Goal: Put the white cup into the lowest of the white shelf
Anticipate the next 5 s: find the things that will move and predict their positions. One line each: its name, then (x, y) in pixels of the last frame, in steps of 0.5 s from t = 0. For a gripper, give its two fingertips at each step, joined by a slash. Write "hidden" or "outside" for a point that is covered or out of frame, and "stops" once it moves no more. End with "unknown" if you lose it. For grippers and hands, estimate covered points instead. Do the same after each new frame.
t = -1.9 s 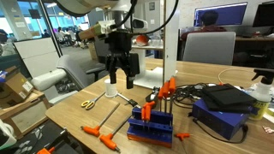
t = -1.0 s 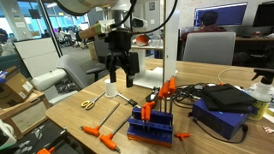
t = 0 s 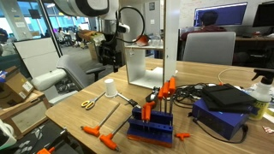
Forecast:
white cup: (111, 88) (111, 88) (111, 88) (111, 88) (111, 88) (111, 88) (112, 87) (113, 86) (122, 82) (135, 74) (144, 70)
gripper: (116, 72)/(106, 66) (112, 74)/(105, 68) (110, 77)/(105, 70) (111, 80)/(106, 74) (110, 82)/(105, 76) (109, 85)/(105, 79) (110, 87)/(107, 83) (112, 86)/(109, 82) (119, 82)/(116, 79) (135, 75)/(131, 73) (142, 69)/(137, 68)

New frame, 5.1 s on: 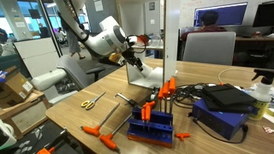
white cup: (144, 70) (146, 77) (147, 79) (149, 78) (150, 77) (153, 77) (156, 77) (156, 78) stops
gripper: (142, 70)/(137, 69) (142, 80)/(138, 78) (145, 79)/(141, 78) (147, 79)/(143, 78) (148, 79)/(144, 78) (151, 79)/(147, 78) (154, 78)/(149, 77) (154, 82)/(147, 81) (153, 86)/(146, 85) (148, 83)/(140, 83) (129, 73)/(121, 72)

